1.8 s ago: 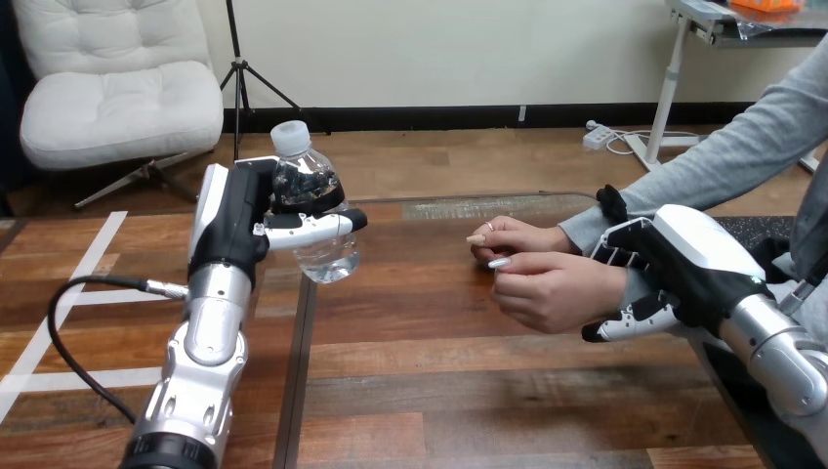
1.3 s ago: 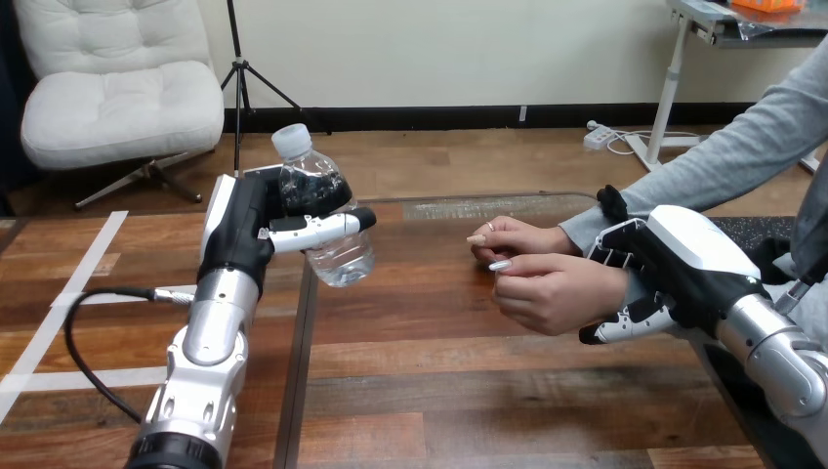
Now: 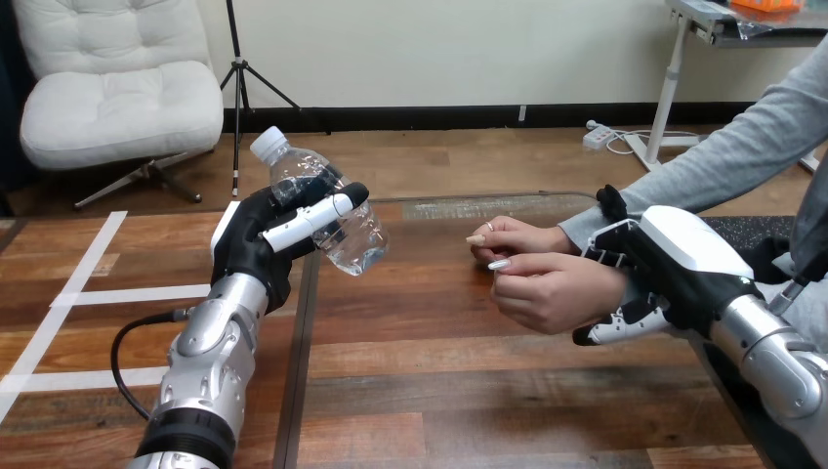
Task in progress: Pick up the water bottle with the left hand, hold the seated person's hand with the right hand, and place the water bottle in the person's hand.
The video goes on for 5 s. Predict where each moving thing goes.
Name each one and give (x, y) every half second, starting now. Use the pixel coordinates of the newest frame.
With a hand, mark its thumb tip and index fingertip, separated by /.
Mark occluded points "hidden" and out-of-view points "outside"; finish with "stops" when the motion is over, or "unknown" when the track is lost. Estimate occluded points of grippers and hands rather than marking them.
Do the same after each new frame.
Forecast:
clear water bottle with black band: (323, 203) (334, 210) (343, 212) (352, 214) (360, 215) (364, 214) (367, 215) (371, 215) (380, 214) (389, 212) (393, 213)
left robot hand: (362, 192)/(335, 174) (378, 207)/(351, 184) (387, 214)/(362, 189) (397, 220)/(373, 194) (405, 225)/(382, 198) (408, 224)/(386, 197) (411, 226)/(389, 198) (416, 227)/(393, 199) (424, 228)/(402, 201) (434, 227)/(412, 200) (438, 227)/(416, 200)
right robot hand: (577, 337)/(581, 262) (571, 336)/(576, 260) (565, 336)/(571, 261) (560, 336)/(566, 262) (555, 337)/(561, 263) (550, 336)/(557, 263) (546, 336)/(551, 264) (540, 336)/(546, 263) (530, 332)/(540, 257) (521, 325)/(529, 250) (516, 324)/(523, 249)
human hand (nearer the camera) on the right: (490, 266)/(495, 286) (488, 266)/(493, 286) (485, 266)/(491, 286) (482, 266)/(488, 286) (479, 265)/(486, 286) (475, 265)/(482, 286) (471, 267)/(478, 287) (468, 261)/(467, 288) (467, 224)/(428, 290) (460, 217)/(414, 280) (451, 220)/(404, 278)

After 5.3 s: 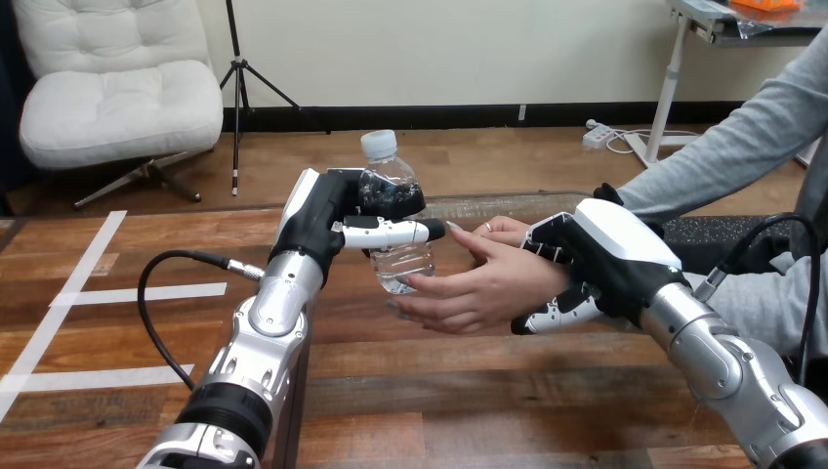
clear water bottle with black band: (395, 214) (403, 214) (411, 215) (422, 215) (435, 216) (442, 211) (453, 207) (462, 204) stops
left robot hand: (440, 228)/(418, 201) (448, 231)/(427, 202) (457, 234)/(437, 204) (467, 237)/(448, 205) (480, 239)/(462, 207) (489, 238)/(471, 205) (500, 236)/(482, 202) (509, 235)/(492, 200) stops
human hand (nearer the camera) on the right: (448, 224)/(400, 279) (451, 230)/(397, 276) (454, 235)/(395, 274) (459, 239)/(393, 272) (469, 239)/(394, 269) (477, 233)/(401, 263) (487, 224)/(412, 256) (495, 219)/(418, 252) stops

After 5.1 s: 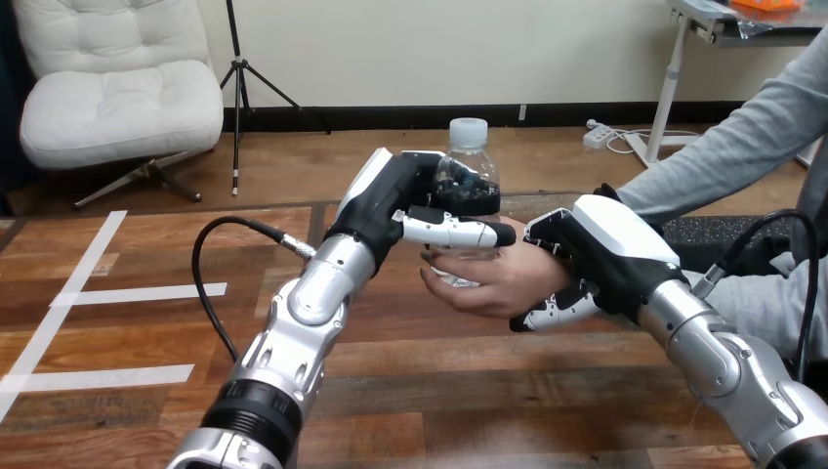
clear water bottle with black band: (464, 205) (461, 212) (460, 213) (459, 211) (458, 212) (458, 213) (459, 214) (461, 213) (463, 212) (467, 219) (468, 222)
left robot hand: (511, 234)/(493, 198) (508, 224)/(470, 182) (498, 207)/(447, 168) (486, 189)/(423, 154) (462, 186)/(398, 161) (432, 183)/(376, 164) (394, 176)/(347, 158) (355, 171)/(312, 148) (327, 168)/(283, 135) (313, 161)/(267, 119) (308, 167)/(264, 130)
right robot hand: (514, 324)/(523, 242) (515, 326)/(524, 244) (514, 326)/(523, 245) (514, 326)/(523, 245) (514, 326)/(523, 245) (514, 326)/(522, 245) (514, 326)/(522, 245) (516, 326)/(524, 244) (520, 326)/(528, 244) (529, 332)/(527, 247) (530, 339)/(521, 247)
human hand (nearer the camera) on the right: (495, 219)/(422, 255) (488, 234)/(420, 263) (485, 238)/(419, 264) (484, 238)/(418, 264) (483, 238)/(417, 265) (483, 238)/(417, 266) (483, 238)/(417, 267) (485, 238)/(419, 266) (489, 238)/(422, 266) (492, 242)/(426, 271) (493, 246)/(428, 273)

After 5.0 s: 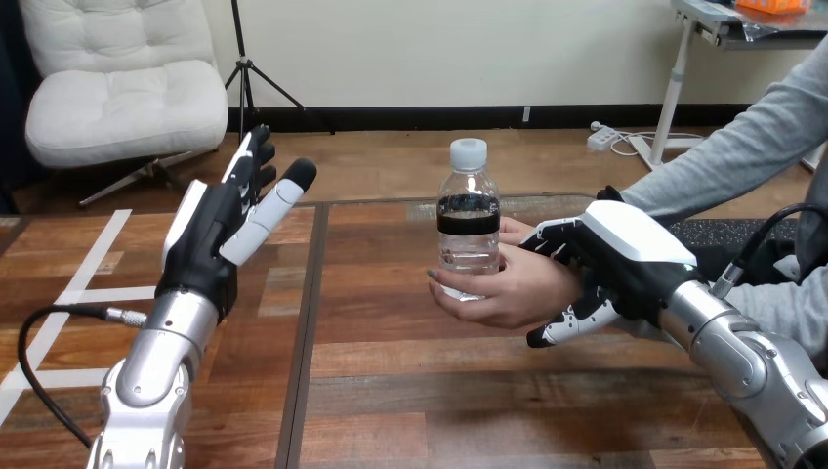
clear water bottle with black band: (468, 222) (470, 229) (471, 237) (472, 246) (472, 256) (475, 264) (480, 272) (486, 278) (492, 282) stops
left robot hand: (308, 167)/(264, 130) (299, 163)/(266, 131) (290, 159)/(268, 132) (285, 157)/(270, 134) (294, 165)/(273, 137) (292, 176)/(278, 145) (281, 182)/(283, 149) (270, 190)/(282, 159) (257, 198)/(279, 167) (236, 200)/(269, 162) (229, 212)/(255, 163)
right robot hand: (530, 339)/(521, 247) (521, 328)/(520, 247) (512, 316)/(519, 246) (510, 293)/(520, 236) (536, 224)/(533, 192) (588, 186)/(559, 162) (622, 182)/(573, 167) (642, 186)/(579, 172) (661, 188)/(584, 172) (676, 184)/(585, 159) (684, 193)/(583, 164)
human hand (nearer the camera) on the right: (493, 246)/(428, 273) (494, 252)/(431, 281) (495, 257)/(434, 289) (496, 264)/(436, 297) (497, 273)/(438, 305) (500, 280)/(443, 313) (505, 285)/(447, 321) (510, 291)/(451, 326) (515, 296)/(455, 328) stops

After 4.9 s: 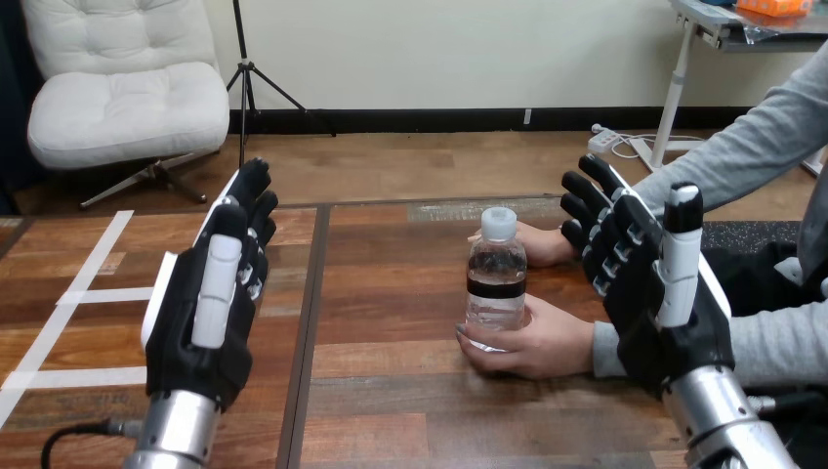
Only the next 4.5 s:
left robot hand: (229, 210)/(259, 162) (230, 221)/(240, 168) (231, 226)/(235, 172) (233, 227)/(238, 174) (234, 228)/(241, 176) stops
right robot hand: (684, 189)/(583, 161) (683, 209)/(583, 178) (681, 218)/(582, 185) stops

